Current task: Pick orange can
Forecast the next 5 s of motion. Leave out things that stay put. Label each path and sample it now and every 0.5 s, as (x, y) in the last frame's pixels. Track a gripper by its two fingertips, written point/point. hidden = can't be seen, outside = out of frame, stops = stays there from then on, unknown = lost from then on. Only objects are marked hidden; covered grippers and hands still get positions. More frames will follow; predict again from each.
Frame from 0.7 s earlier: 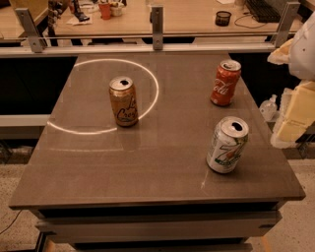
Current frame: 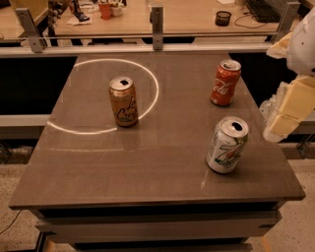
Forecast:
robot gripper: (268, 136)/(269, 52) (245, 113)/(262, 42) (216, 93)/(238, 29) (183, 82)/(206, 22) (151, 81)/(176, 33) (133, 89)/(162, 39) (126, 98)/(156, 49) (122, 105)/(150, 58) (121, 110)/(144, 65) (118, 116)/(140, 73) (116, 117)/(136, 81)

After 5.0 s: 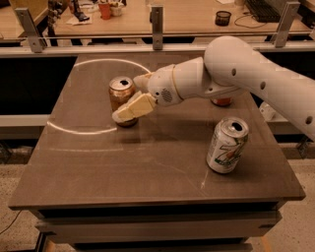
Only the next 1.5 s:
orange LaCroix can: (124, 101) (122, 96) (121, 91) (120, 87)
robot gripper: (116, 117)/(136, 81) (115, 109)/(134, 77) (113, 101)/(131, 74) (113, 95)/(130, 72)

